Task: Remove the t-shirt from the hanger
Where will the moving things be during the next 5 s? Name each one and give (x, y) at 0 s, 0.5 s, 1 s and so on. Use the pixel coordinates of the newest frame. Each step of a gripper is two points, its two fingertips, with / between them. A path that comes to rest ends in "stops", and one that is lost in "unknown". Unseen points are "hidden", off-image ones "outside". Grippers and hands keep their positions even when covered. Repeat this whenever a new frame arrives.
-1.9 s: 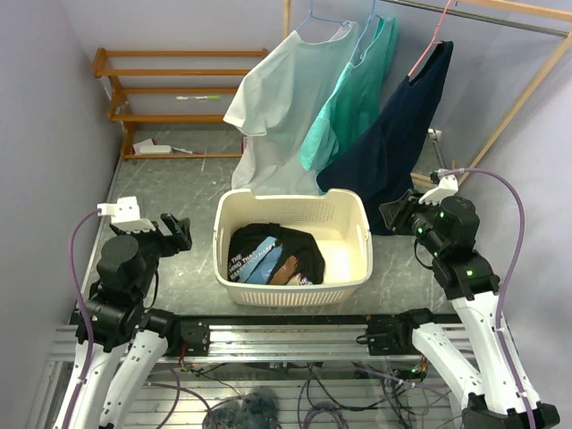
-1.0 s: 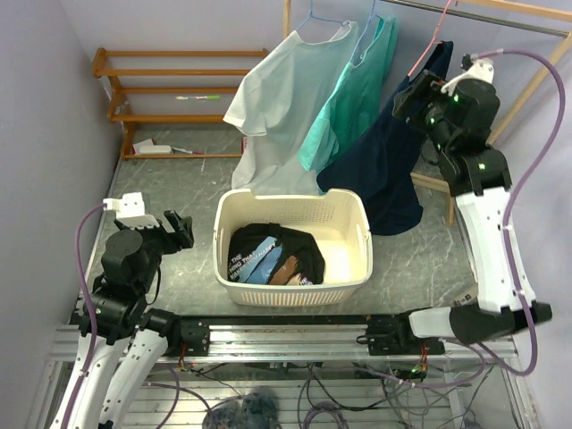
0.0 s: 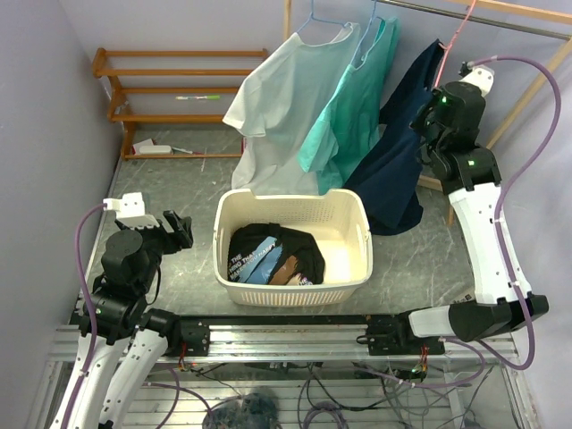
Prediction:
navy t-shirt: (397, 152) (407, 147) (412, 140) (400, 121) (395, 100) (412, 80) (372, 132) (327, 200) (318, 231) (311, 224) (309, 222)
pink wire hanger: (444, 61) (461, 60) (470, 57) (443, 46) (434, 34) (493, 23) (438, 60) (339, 123) (306, 172) (300, 160) (299, 158)
turquoise t-shirt: (349, 114) (349, 114) (347, 113) (339, 112) (332, 112) stops
blue wire hanger: (363, 55) (363, 55) (361, 54) (352, 52) (345, 51) (345, 51) hidden (345, 51) stops
robot's left gripper: (161, 221)/(189, 218) (161, 221)/(189, 218) (161, 221)/(189, 218) (163, 221)/(191, 218) (162, 221)/(191, 218) (162, 221)/(190, 218) (163, 221)/(192, 218) (166, 195)/(197, 208) (227, 131)/(242, 164) (267, 127)/(272, 162) (294, 136)/(297, 150)
robot's right gripper: (423, 109)/(425, 110) (442, 85)/(443, 86) (462, 113)/(464, 114) (433, 103)/(435, 103) (448, 52)/(450, 51) (534, 17)/(536, 16) (452, 111)/(453, 109) (383, 177)/(383, 175) (365, 211)/(365, 210) (354, 194)/(354, 192) (353, 195)/(353, 194)

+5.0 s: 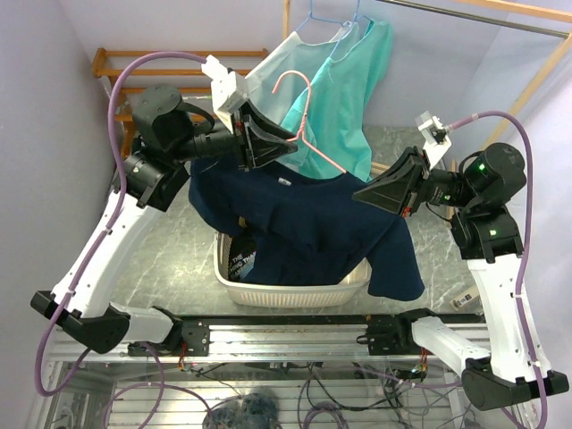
navy t-shirt: (309, 222) (304, 222) (297, 211) (293, 210) (290, 215) (279, 237) (262, 254) stops
pink wire hanger: (299, 158) (290, 157) (274, 156) (265, 163) (266, 157) (274, 143) (280, 148) (287, 202) (292, 230) (310, 225) (340, 210)
robot's left gripper: (296, 141)/(297, 148) (287, 149)/(287, 149) (266, 142)/(266, 142) (255, 150)/(255, 150) (240, 161)/(240, 161) (252, 145)/(252, 145) (257, 143)/(257, 143) (276, 204)/(276, 204) (282, 222)/(282, 222) (302, 218)/(302, 218) (298, 196)/(301, 207)
robot's right gripper: (353, 194)/(353, 193) (350, 194)/(360, 170) (367, 170)/(376, 164) (398, 157)/(399, 157) (407, 162)/(408, 162) (349, 174)/(349, 174) (357, 179)/(376, 167) (383, 218)/(398, 189) (353, 222)/(358, 203) (345, 229)/(348, 213) (351, 216)/(352, 215)

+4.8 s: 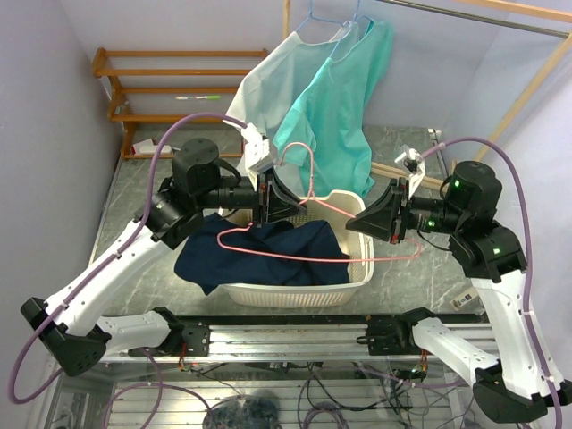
pink wire hanger: (316, 228) (388, 173) (428, 122) (438, 86) (446, 64) (445, 61) (444, 66) (444, 70) (441, 70) stops
robot's left gripper: (305, 209)/(305, 212) (237, 171)/(250, 189) (221, 202)/(235, 212) (202, 225)/(216, 232) (201, 227)/(215, 234) (201, 228)/(215, 235) (202, 228)/(217, 235) (202, 228)/(216, 234) (199, 226)/(213, 231) (193, 225)/(209, 230) (175, 226)/(192, 228)
robot's right gripper: (347, 222)/(347, 221) (386, 183)/(387, 183) (438, 129)/(440, 129) (443, 86)/(445, 86) (448, 69)/(450, 69) (441, 78)/(442, 78) (416, 93)/(451, 106) (394, 181)/(413, 184) (364, 212)/(364, 212) (261, 223)/(272, 215) (222, 241)/(242, 220)

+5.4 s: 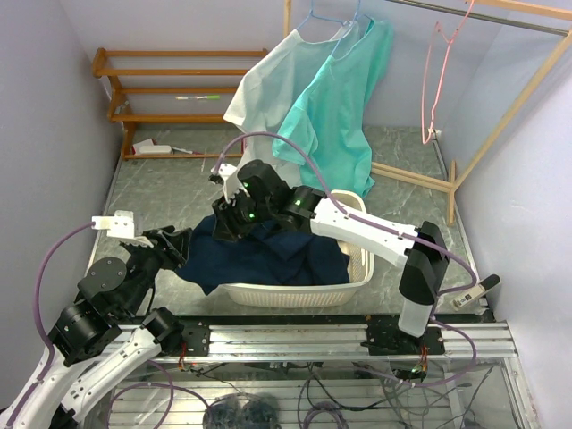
navy t-shirt: (262, 254) (269, 249) (286, 235) (316, 238) (303, 252) stops
turquoise t-shirt: (333, 112) (333, 112) (333, 112) (333, 112) (333, 112) (333, 112) (333, 112) (334, 112) (335, 114) (334, 114) (347, 121)
robot's right gripper: (214, 237)/(219, 230) (258, 193)/(259, 192) (320, 192)/(321, 191) (375, 189)/(376, 188) (289, 223)/(292, 220) (287, 219)/(295, 214) (338, 114)/(366, 115) (314, 80)/(340, 82) (312, 76)/(332, 79) (297, 78)/(322, 82) (321, 93)/(338, 96)

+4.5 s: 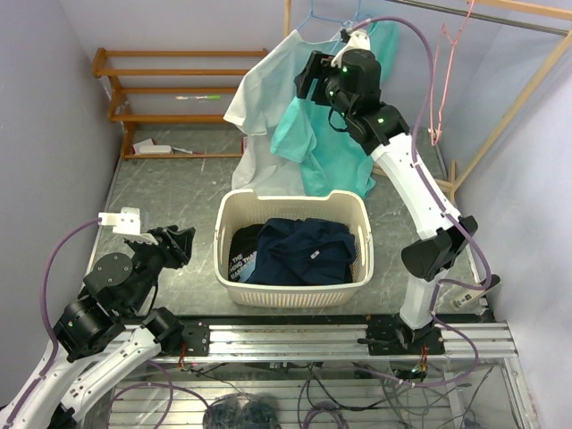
turquoise t-shirt: (334, 114) (348, 121) (356, 125) (357, 125) (358, 120) (361, 119) (360, 120) (359, 112) (371, 115) (341, 183) (327, 231)
blue wire hanger: (345, 50) (357, 52) (365, 54) (371, 52) (377, 45) (381, 46) (371, 54) (372, 46) (404, 42) (357, 114) (322, 172)
robot's left gripper: (177, 226)/(193, 227) (177, 226)/(193, 227) (177, 226)/(193, 227) (177, 226)/(193, 227) (177, 226)/(193, 227) (177, 226)/(193, 228) (179, 226)/(195, 228) (179, 226)/(195, 228) (179, 226)/(195, 228) (179, 227)/(195, 230) (214, 206)/(233, 221)
robot's right gripper: (296, 79)/(321, 83) (323, 93)/(340, 97) (359, 78)/(365, 80) (362, 81)/(364, 81) (367, 75)/(368, 75) (387, 68)/(389, 69) (382, 100)/(383, 100) (403, 88)/(405, 87) (476, 97)/(478, 96) (388, 163)/(389, 162) (371, 218)/(372, 216)

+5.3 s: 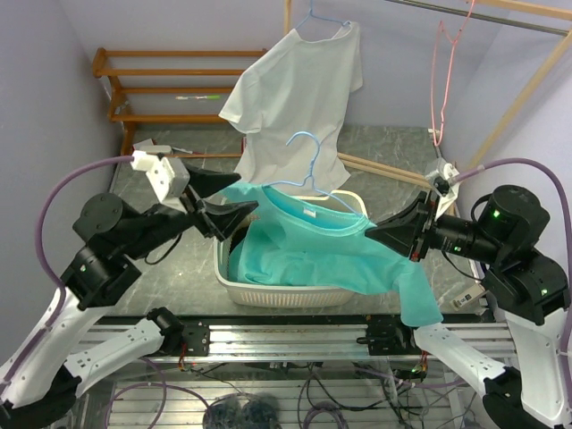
turquoise t-shirt: (326, 252) (317, 256) (310, 247) (297, 235) (289, 234) (291, 234) (289, 238) (276, 247) (271, 253) (281, 257) (281, 257)
blue wire hanger: (306, 204) (296, 214) (287, 209) (273, 201) (268, 200) (267, 203) (267, 200) (269, 188) (278, 188) (308, 227) (313, 235)
robot's left gripper: (241, 177)/(258, 202) (277, 181)/(287, 207) (278, 200)/(278, 200) (249, 194)/(249, 194) (244, 198)/(244, 198) (238, 202)/(238, 202) (225, 207)/(225, 207) (229, 203)/(229, 203) (241, 199)/(241, 199) (276, 229)/(276, 229) (278, 234)/(278, 234)
robot's right gripper: (366, 229)/(367, 228) (360, 237)/(360, 236) (358, 228)/(361, 219) (378, 207)/(386, 201) (385, 191)/(386, 191) (422, 184)/(424, 184) (415, 189)/(416, 189) (352, 185)/(353, 185) (357, 206)/(372, 195) (371, 220)/(380, 200) (346, 218)/(355, 201)

